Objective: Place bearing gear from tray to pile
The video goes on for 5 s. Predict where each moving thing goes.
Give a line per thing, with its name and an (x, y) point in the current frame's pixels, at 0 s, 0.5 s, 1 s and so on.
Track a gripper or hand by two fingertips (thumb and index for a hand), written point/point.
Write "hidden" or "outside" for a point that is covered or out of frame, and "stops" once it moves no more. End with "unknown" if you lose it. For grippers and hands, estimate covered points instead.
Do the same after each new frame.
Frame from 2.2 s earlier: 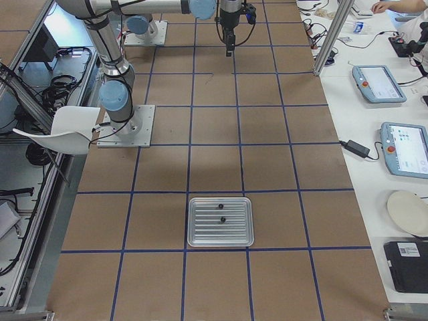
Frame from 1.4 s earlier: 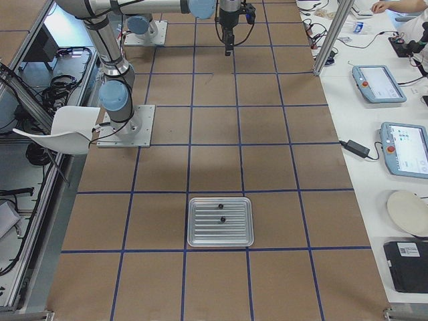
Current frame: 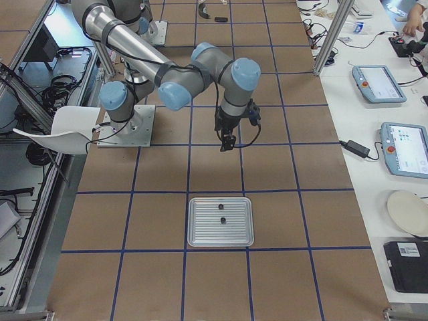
small black bearing gear: (223, 219) hidden hidden hidden hidden hidden hidden hidden (228, 169) hidden hidden
human hand: (407, 31)/(403, 33) (407, 31)/(403, 33) (408, 32)/(403, 34) (409, 32)/(404, 34) (408, 32)/(403, 34) (407, 32)/(402, 34) (411, 30)/(407, 32) (412, 30)/(408, 31) (412, 30)/(408, 31) (414, 28)/(410, 29) (416, 26)/(413, 26)
robot's right gripper: (218, 130)/(223, 149) (215, 200)/(226, 220) (218, 213)/(230, 231) (218, 211)/(228, 227) (218, 212)/(227, 227) (218, 214)/(226, 226) (221, 218)/(224, 223) (220, 213)/(223, 218) (224, 165)/(225, 169) (226, 99)/(226, 102) (216, 60)/(215, 63)

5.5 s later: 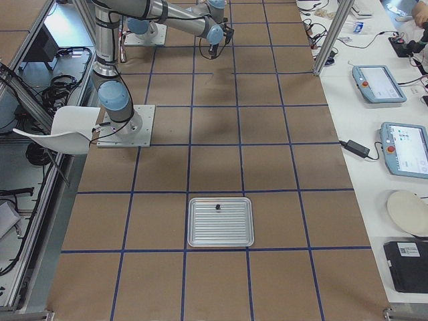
small black bearing gear: hidden (215, 64) hidden hidden hidden (215, 64) (215, 64) (215, 64) (215, 64) (216, 61) (221, 53)
human hand: (419, 23)/(415, 23) (416, 25)/(412, 25) (407, 26)/(403, 27) (400, 27)/(397, 29) (400, 30)/(396, 31) (400, 31)/(396, 33) stops
robot's left gripper: outside outside outside outside/(218, 5) (214, 24)/(211, 33) (215, 35)/(215, 43) (218, 44)/(218, 53) (216, 51)/(216, 61) (216, 56)/(215, 65) (215, 61)/(214, 64) (220, 55)/(220, 58)
robot's right gripper: (214, 55)/(213, 58) (225, 54)/(222, 64) (231, 77)/(231, 90) (222, 131)/(225, 148) (214, 186)/(220, 206) (215, 206)/(221, 222) (214, 202)/(220, 218) (215, 204)/(219, 216) (215, 204)/(218, 214) (216, 207)/(218, 211) (218, 206)/(219, 209)

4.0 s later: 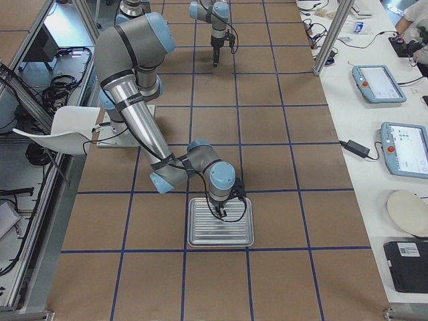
small black bearing gear: (215, 64) (217, 61) (221, 52) (232, 32) hidden hidden hidden hidden hidden hidden hidden
small black bearing gear: hidden hidden hidden (230, 168) (227, 119) (225, 68) (222, 62) stops
robot's left gripper: (216, 56)/(215, 65) (215, 61)/(215, 64) (220, 54)/(220, 57) (231, 32)/(232, 35) (231, 13)/(231, 16) (222, 8)/(221, 10) (219, 7)/(218, 10) (218, 9)/(217, 12) (219, 11)/(218, 13) (223, 4)/(221, 10) (233, 2)/(232, 11)
robot's right gripper: (215, 204)/(218, 214) (216, 207)/(217, 211) (218, 206)/(219, 209) (227, 169)/(227, 172) (232, 112)/(232, 114) (225, 69)/(225, 71) (222, 59)/(222, 60) (227, 55)/(223, 64) (238, 56)/(237, 69) (236, 59)/(237, 72) (230, 50)/(231, 64)

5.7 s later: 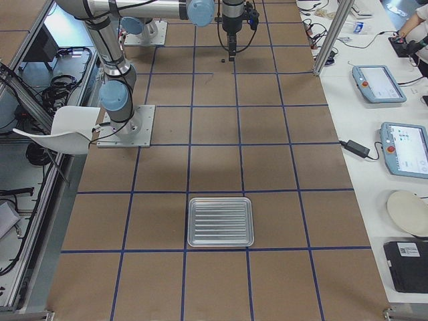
robot's left gripper: (234, 30)/(233, 39) (228, 43)/(226, 52) (227, 49)/(224, 58) (226, 53)/(223, 62) (225, 55)/(223, 62) (224, 56)/(223, 61) (226, 54)/(226, 56) (235, 33)/(235, 35) (233, 7)/(233, 9) outside (224, 4)/(224, 5)

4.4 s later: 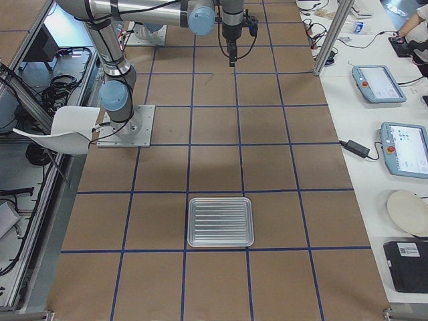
robot's left gripper: outside (224, 3)/(224, 5) (222, 7)/(221, 8) (220, 8)/(219, 9) (219, 8)/(219, 9) (219, 5)/(219, 9) outside/(224, 3) outside outside outside outside

